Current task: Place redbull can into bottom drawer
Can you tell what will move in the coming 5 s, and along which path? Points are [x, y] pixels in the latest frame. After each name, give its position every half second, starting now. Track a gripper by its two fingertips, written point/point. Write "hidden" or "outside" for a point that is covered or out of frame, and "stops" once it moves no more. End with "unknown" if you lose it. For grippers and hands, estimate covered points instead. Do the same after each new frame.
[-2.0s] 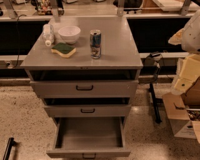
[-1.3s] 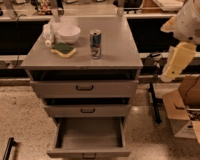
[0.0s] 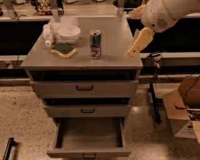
Red Bull can: [96, 44] [96, 44] [96, 44] [96, 44] [96, 44] [96, 44] [95, 44] [94, 45] [93, 45] [87, 37] [89, 39]
robot gripper with yellow fingers: [127, 57]/[129, 14] [112, 55]/[120, 18] [100, 52]/[114, 20] [91, 51]/[107, 23] [83, 52]/[99, 27] [83, 52]/[98, 27] [81, 49]/[95, 30] [83, 44]/[92, 33] [85, 41]/[92, 33] [80, 33]/[87, 24] [80, 36]/[89, 25]

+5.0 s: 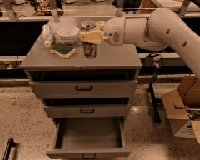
Red Bull can: [89, 39] [104, 60] [104, 69] [106, 70] [104, 73] [100, 77] [92, 85] [93, 88] [98, 97] [103, 107] [105, 111]
robot gripper with yellow fingers: [80, 36]/[89, 25] [93, 57]/[101, 45] [94, 66]/[102, 55] [96, 68]/[103, 56] [94, 71]/[102, 60] [91, 75]/[98, 64] [83, 84]/[90, 74] [85, 87]/[91, 77] [90, 98]/[95, 87] [96, 108]/[100, 97] [98, 112]/[102, 102]

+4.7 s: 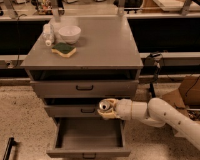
Red Bull can: [105, 110] [105, 112] [105, 119] [106, 126] [105, 128] [105, 130] [103, 133] stops
robot gripper with yellow fingers: [98, 111]/[102, 100] [98, 113]/[101, 103] [99, 120]/[103, 110] [100, 127]/[104, 118] [100, 128]/[103, 121] [99, 130]/[102, 123] [97, 133]/[101, 126] [96, 132]/[99, 126] [96, 133]/[99, 126] stops

